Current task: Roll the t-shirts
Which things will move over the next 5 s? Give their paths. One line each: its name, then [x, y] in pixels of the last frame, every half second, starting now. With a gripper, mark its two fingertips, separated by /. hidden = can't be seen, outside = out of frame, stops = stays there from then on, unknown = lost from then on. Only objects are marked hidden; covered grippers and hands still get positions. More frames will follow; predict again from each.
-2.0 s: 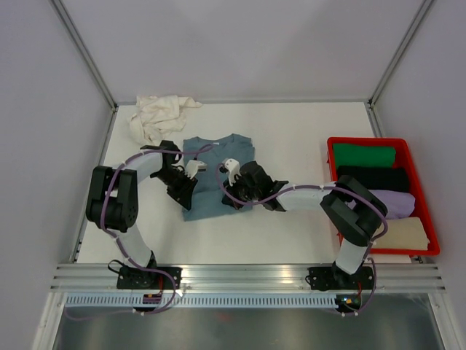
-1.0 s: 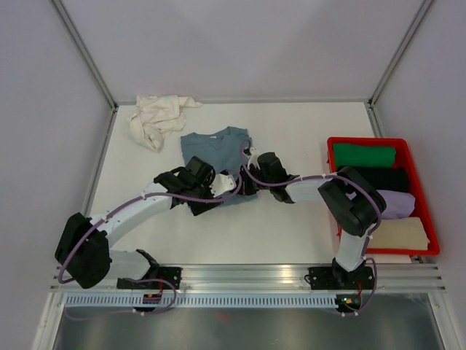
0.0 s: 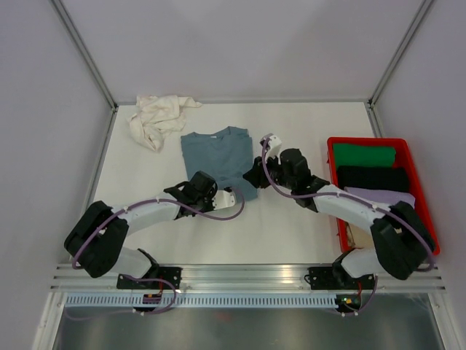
blue t-shirt: [219, 167] [218, 173] [217, 177] [217, 179] [217, 182] [219, 187] [221, 192] [224, 197] [227, 197] [228, 196] [230, 192]
robot's left gripper: [202, 203]/[202, 203] [200, 202]/[200, 202] [192, 209]/[192, 209] [192, 210]/[192, 210] [189, 212]/[189, 212] [189, 199]/[190, 216] [189, 206]/[191, 218] [189, 224]/[189, 224] [195, 208]/[195, 210] [195, 198]/[198, 204] [200, 198]/[200, 198]
robot's right gripper: [244, 176]/[249, 173] [271, 166]/[291, 154] [255, 220]/[258, 198] [245, 218]/[246, 197] [241, 212]/[241, 211] [247, 210]/[247, 209] [246, 214]/[246, 212] [248, 225]/[248, 223] [255, 219]/[255, 218] [257, 215]/[257, 215] [264, 202]/[267, 200]

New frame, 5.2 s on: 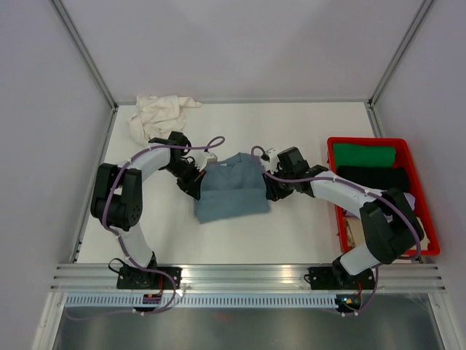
blue t-shirt: [231, 190] [229, 190] [228, 190] [228, 188] [227, 186] [227, 185] [225, 185] [222, 189] [220, 191] [219, 193] [219, 207]
robot's left gripper: [199, 198]/[199, 198] [198, 199]/[198, 199] [197, 197]/[198, 198] [193, 177]/[198, 187] [204, 198]/[208, 219] [209, 205]/[212, 228] [209, 209]/[210, 217] [201, 214]/[201, 214] [197, 216]/[197, 216] [196, 217]/[196, 217] [190, 233]/[190, 233]
robot's right gripper: [267, 197]/[273, 193] [255, 191]/[255, 191] [244, 197]/[244, 197] [246, 195]/[246, 195] [247, 192]/[247, 192] [247, 192]/[247, 192] [249, 191]/[249, 191] [257, 186]/[263, 177] [252, 218]/[251, 206] [251, 207]/[251, 207] [249, 227]/[249, 227]

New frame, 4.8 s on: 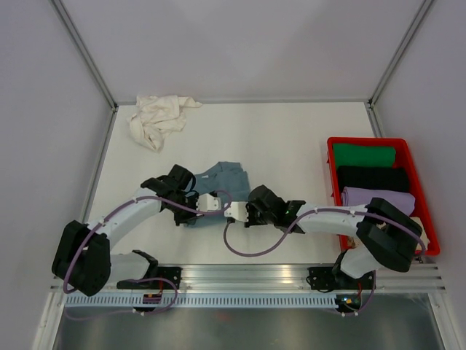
blue t-shirt: [218, 195] [220, 219] [220, 207] [220, 206] [219, 206] [218, 207] [217, 213] [219, 219] [224, 217] stops
robot's left gripper: [194, 222]/[194, 222] [190, 237]/[190, 237] [192, 224]/[192, 224] [193, 224]/[193, 224] [191, 223]/[191, 223] [189, 220]/[189, 224] [186, 213]/[188, 226] [189, 223]/[189, 224] [194, 210]/[194, 211] [190, 202]/[193, 205] [190, 191]/[198, 203]
robot's right gripper: [249, 212]/[249, 212] [250, 240]/[250, 240] [247, 222]/[254, 204] [247, 210]/[255, 186] [248, 231]/[250, 207] [245, 220]/[245, 220] [245, 227]/[245, 227] [247, 238]/[247, 238] [253, 236]/[255, 234] [256, 228]/[256, 228] [256, 229]/[256, 229]

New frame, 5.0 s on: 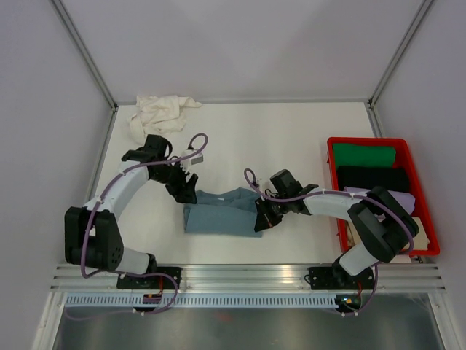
blue t-shirt: [224, 214] [222, 215] [218, 217] [213, 218] [209, 218] [206, 217] [204, 215] [204, 214] [206, 214] stops
robot's left gripper: [189, 190]/[197, 202] [196, 211]/[196, 211] [188, 224]/[188, 224] [182, 220]/[182, 220] [179, 225]/[179, 225] [174, 221]/[177, 224] [164, 202]/[171, 211] [186, 204]/[192, 230] [186, 215]/[189, 240] [183, 219]/[185, 240] [184, 231]/[184, 231]
robot's right gripper: [256, 229]/[256, 229] [256, 229]/[256, 229] [251, 227]/[253, 226] [252, 203]/[254, 202] [223, 217]/[223, 217] [222, 210]/[222, 210] [222, 206]/[223, 206] [221, 206]/[222, 206] [221, 205]/[222, 205] [222, 205]/[222, 204] [225, 193]/[227, 192]

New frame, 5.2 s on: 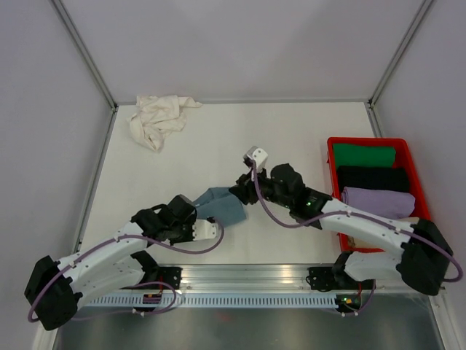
blue t-shirt: [208, 217] [208, 227] [207, 235] [206, 234] [211, 233] [213, 236] [210, 237] [206, 239] [204, 239] [203, 239] [209, 236]
robot's left gripper: [186, 233]/[186, 234] [189, 245]/[189, 247] [188, 246]/[187, 248] [188, 246]/[187, 248] [188, 235]/[188, 238] [188, 225]/[188, 236] [184, 231]/[184, 231] [179, 237]/[179, 237] [178, 236]/[178, 236] [177, 236]/[177, 236] [181, 211]/[184, 216]
robot's right gripper: [229, 189]/[236, 182] [252, 225]/[254, 203] [245, 255]/[241, 233] [241, 234]/[241, 234] [243, 233]/[243, 233] [245, 240]/[245, 240] [243, 243]/[243, 243] [243, 233]/[248, 227] [229, 226]/[237, 209] [223, 231]/[223, 231] [233, 232]/[233, 232]

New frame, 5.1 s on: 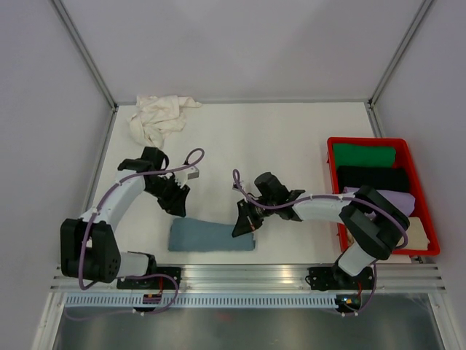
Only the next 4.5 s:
blue t-shirt: [210, 236] [208, 232] [205, 228] [205, 230] [205, 230] [205, 230] [205, 230] [205, 228] [205, 222] [204, 221]
robot's left gripper: [182, 211]/[185, 215] [179, 207]/[183, 212] [179, 213]/[184, 218] [178, 224]/[178, 224] stops
robot's right gripper: [234, 234]/[234, 234] [234, 231]/[234, 231] [229, 224]/[230, 224] [225, 220]/[233, 218] [230, 198]/[245, 188] [233, 183]/[248, 163] [226, 252]/[226, 227] [215, 249]/[209, 227] [210, 243]/[202, 221] [210, 234]/[204, 221]

